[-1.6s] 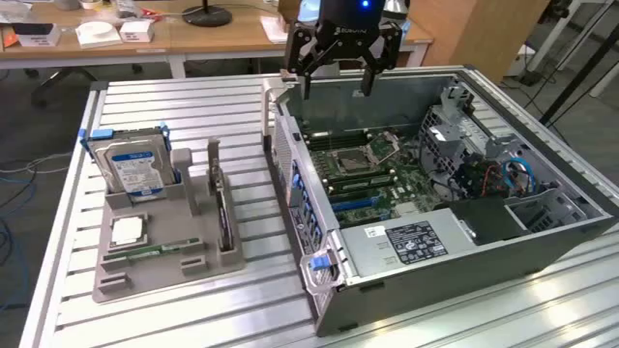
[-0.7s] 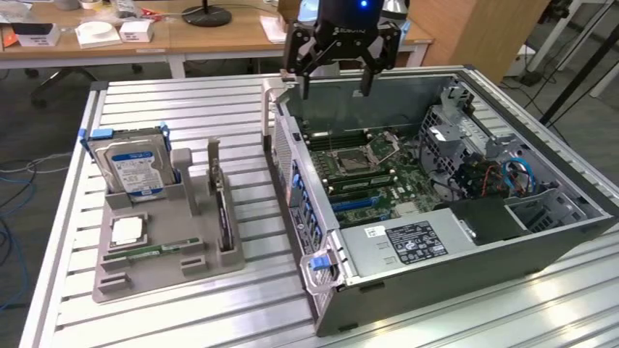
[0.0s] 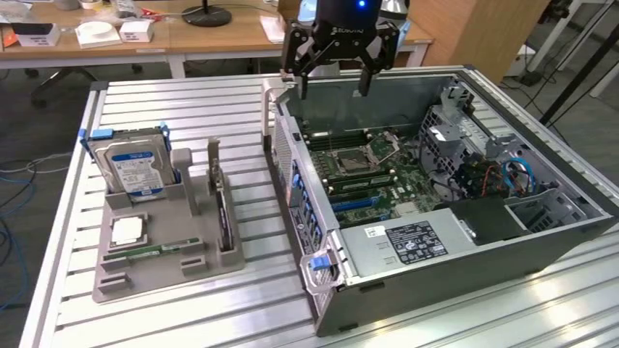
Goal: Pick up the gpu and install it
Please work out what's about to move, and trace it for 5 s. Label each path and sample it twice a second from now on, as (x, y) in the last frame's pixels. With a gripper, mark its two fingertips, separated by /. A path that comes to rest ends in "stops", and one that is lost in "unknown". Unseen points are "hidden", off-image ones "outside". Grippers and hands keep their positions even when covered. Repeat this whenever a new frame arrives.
gripper: (359, 95)/(304, 97) (356, 96)/(306, 99) (351, 99)/(311, 101) (344, 101)/(318, 103) (338, 103)/(324, 103) (332, 103)/(330, 103) (331, 103)/(331, 103) (331, 103)/(330, 103) (328, 103)/(328, 103) (326, 104)/(325, 104) (321, 104)/(321, 104)

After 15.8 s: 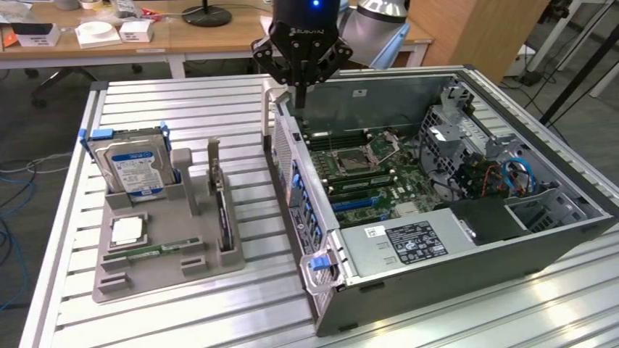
gripper: (298, 106)/(297, 106) (296, 106)/(296, 106) (295, 106)/(295, 106) (293, 106)/(293, 106) (292, 107)/(291, 107) (289, 107)/(289, 107) (287, 107)/(287, 107) (285, 107)/(285, 107) (283, 107)/(282, 107) (280, 108)/(280, 108) (277, 108)/(277, 108)

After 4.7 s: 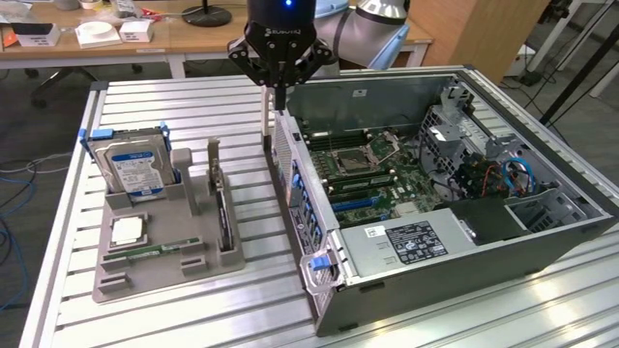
gripper: (279, 108)/(279, 108) (276, 108)/(276, 108) (273, 108)/(273, 108) (270, 109)/(269, 109) (266, 109)/(265, 109) (262, 109)/(261, 109) (258, 110)/(258, 110) (255, 110)/(254, 110) (251, 110)/(251, 110) (247, 111)/(247, 111) (245, 111)/(245, 111)

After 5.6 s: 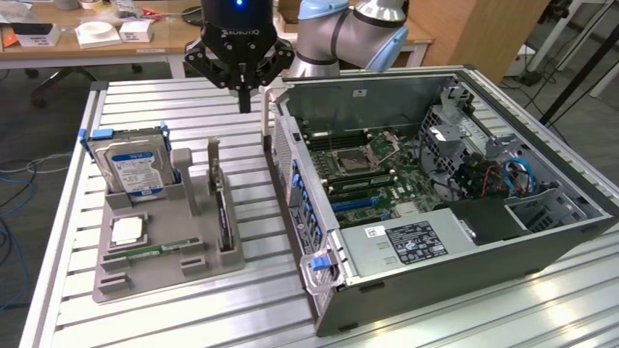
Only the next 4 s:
gripper: (245, 111)/(245, 111) (244, 111)/(244, 111) (241, 111)/(241, 111) (236, 112)/(236, 112) (233, 112)/(232, 112) (229, 113)/(229, 113) (226, 113)/(226, 113) (223, 114)/(222, 114) (220, 115)/(219, 115)

